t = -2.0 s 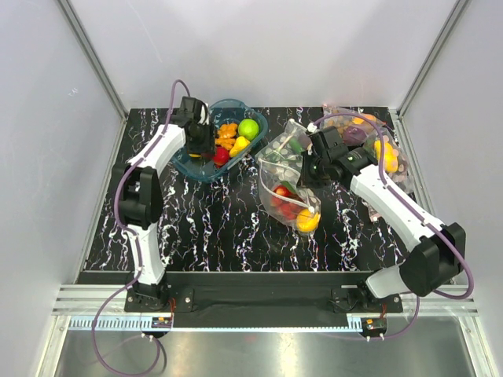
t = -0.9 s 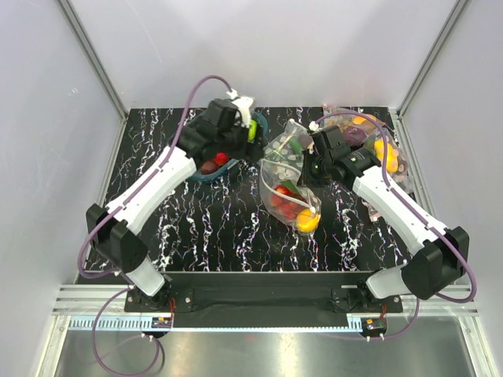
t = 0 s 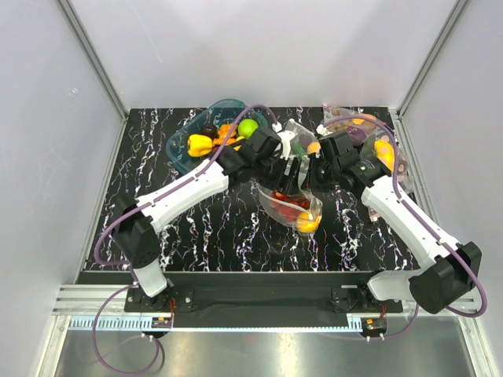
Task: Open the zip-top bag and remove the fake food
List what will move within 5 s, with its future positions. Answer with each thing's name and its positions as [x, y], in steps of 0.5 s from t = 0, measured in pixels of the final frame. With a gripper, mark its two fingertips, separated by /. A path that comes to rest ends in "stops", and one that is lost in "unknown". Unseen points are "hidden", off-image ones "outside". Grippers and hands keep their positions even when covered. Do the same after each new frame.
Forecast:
clear dotted zip-top bag: [290, 200] [291, 203] [292, 205] [294, 206] [295, 206] [289, 204] [286, 202] [283, 201] [281, 199] stops
red fruit bunch with green leaves: [288, 203] [291, 205] [292, 205] [293, 204] [293, 203] [289, 201] [286, 199] [283, 198] [279, 196] [276, 194] [275, 193]
yellow fake lemon: [307, 222] [307, 223] [307, 224] [308, 223] [308, 222] [304, 222] [300, 223] [296, 223] [294, 221] [297, 217] [298, 216]
robot's left gripper: [280, 185]/[298, 193] [278, 193]/[296, 202] [278, 199]/[295, 209] [278, 205]/[294, 215] [287, 207]/[294, 213] [280, 201]/[288, 204] [278, 201]/[286, 202] [276, 200]/[284, 199] [276, 200]/[284, 199] [264, 200]/[272, 199] [266, 198]/[272, 199]
robot's right gripper: [303, 187]/[303, 187] [305, 189]/[305, 189] [305, 190]/[305, 190] [307, 193]/[307, 193] [313, 191]/[315, 191] [319, 197]/[335, 203] [303, 202]/[314, 205] [301, 211]/[311, 212] [302, 210]/[302, 210] [311, 204]/[311, 204] [312, 203]/[312, 203]

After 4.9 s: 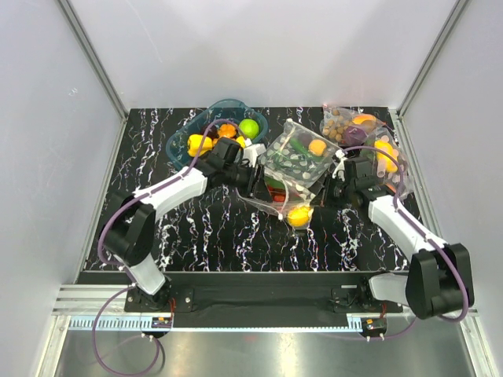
clear dotted zip-top bag: [280, 198] [282, 196] [284, 195] [286, 197] [288, 202] [289, 203] [293, 198] [296, 200] [298, 199] [296, 199] [293, 199]
red fruit bunch with green leaves: [275, 192] [277, 194] [279, 196] [283, 197] [285, 204] [286, 203] [291, 194] [298, 186] [310, 180] [318, 154] [234, 112]
yellow fake lemon: [299, 216] [297, 216] [298, 216] [304, 214] [309, 215] stops
robot's left gripper: [265, 199]/[271, 200] [271, 193]/[276, 194] [285, 185]/[292, 186] [279, 195]/[286, 197] [273, 197]/[280, 200] [276, 194]/[283, 196] [294, 179]/[300, 180] [297, 180]/[303, 181] [310, 161]/[315, 162] [320, 127]/[324, 128] [226, 90]/[233, 86]

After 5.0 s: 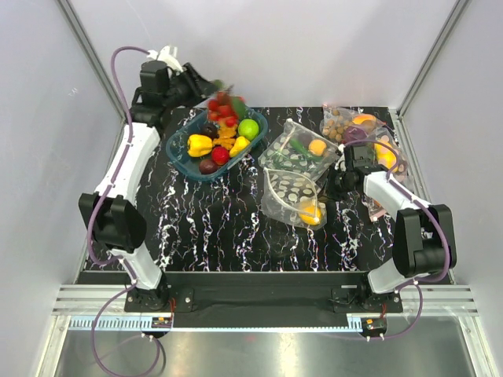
clear dotted zip-top bag: [293, 199] [292, 198] [292, 197] [290, 192] [291, 190] [296, 191] [298, 197] [299, 203] [300, 206] [303, 211] [307, 213]
red fruit bunch with green leaves: [226, 108] [222, 126] [221, 135] stops
yellow fake lemon: [310, 213] [309, 212] [308, 210] [306, 209] [304, 208] [301, 207] [300, 212] [306, 214] [309, 218] [311, 225] [317, 226]
robot's left gripper: [211, 93]/[219, 88] [210, 122]/[219, 118] [213, 120]/[222, 116] [209, 133]/[229, 128] [255, 127]/[277, 131] [276, 184]/[289, 190] [294, 176]/[305, 181] [286, 199]/[298, 204] [292, 208]/[309, 211] [294, 212]/[311, 214] [298, 216]/[315, 218]
robot's right gripper: [317, 199]/[317, 199] [317, 198]/[317, 198] [318, 198]/[318, 198] [318, 195]/[318, 195] [318, 193]/[318, 193] [319, 195]/[319, 195] [320, 203]/[320, 203] [320, 208]/[320, 208] [321, 211]/[321, 211] [327, 216]/[327, 216] [331, 217]/[331, 217]

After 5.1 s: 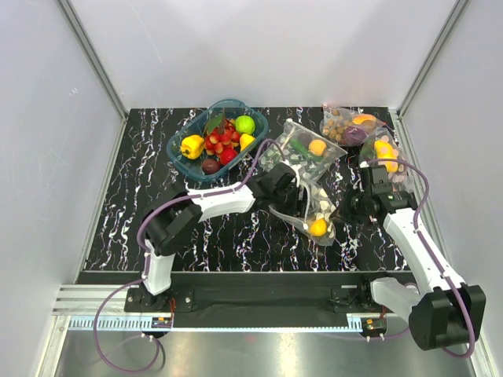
clear dotted zip-top bag: [307, 213] [305, 213] [304, 215] [305, 218] [301, 218] [291, 215] [284, 206] [282, 204] [283, 202] [284, 202] [287, 203]
yellow fake lemon: [317, 226] [317, 228] [317, 229] [316, 230] [310, 234] [302, 229] [297, 220] [293, 216] [292, 215] [291, 212] [295, 213]
robot's left gripper: [296, 216]/[314, 217] [289, 213]/[307, 213] [291, 215]/[309, 216] [296, 219]/[313, 220] [300, 226]/[316, 227] [295, 218]/[295, 218] [296, 204]/[296, 204] [299, 206]/[300, 205] [277, 204]/[291, 200] [276, 195]/[293, 196] [277, 206]/[295, 208]
robot's right gripper: [332, 217]/[332, 217] [332, 219]/[332, 219] [332, 225]/[332, 225] [329, 233]/[329, 233] [321, 230]/[321, 230] [318, 216]/[323, 218] [305, 214]/[317, 218] [304, 214]/[304, 214] stops

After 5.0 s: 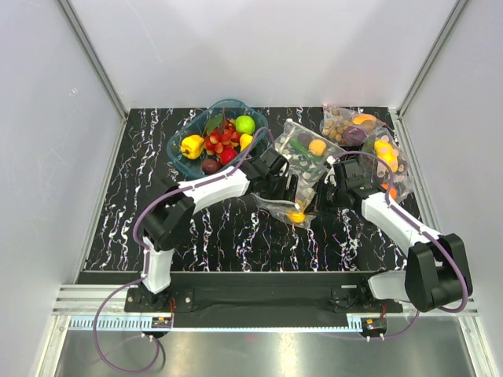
clear dotted zip-top bag: [288, 203] [290, 204] [292, 206] [292, 206] [291, 204] [291, 200] [291, 197] [289, 193] [288, 189] [287, 189] [280, 189]
yellow fake lemon: [296, 213] [299, 215] [297, 212] [292, 212] [288, 200] [293, 184] [295, 167] [247, 161] [204, 156] [200, 162] [195, 165]
robot's left gripper: [278, 206]/[295, 209] [284, 210]/[303, 212] [289, 209]/[308, 210] [283, 211]/[297, 211] [283, 198]/[297, 198] [290, 185]/[304, 184] [291, 168]/[303, 166] [239, 139]/[252, 136] [195, 158]/[211, 154] [191, 160]/[208, 157] [183, 160]/[208, 155]
robot's right gripper: [305, 212]/[305, 212] [305, 214]/[305, 214] [305, 218]/[305, 218] [314, 216]/[314, 216] [316, 216]/[316, 216] [316, 216]/[316, 216] [316, 217]/[316, 217] [318, 212]/[318, 212] [318, 209]/[318, 209] [318, 208]/[318, 208] [311, 204]/[329, 209]

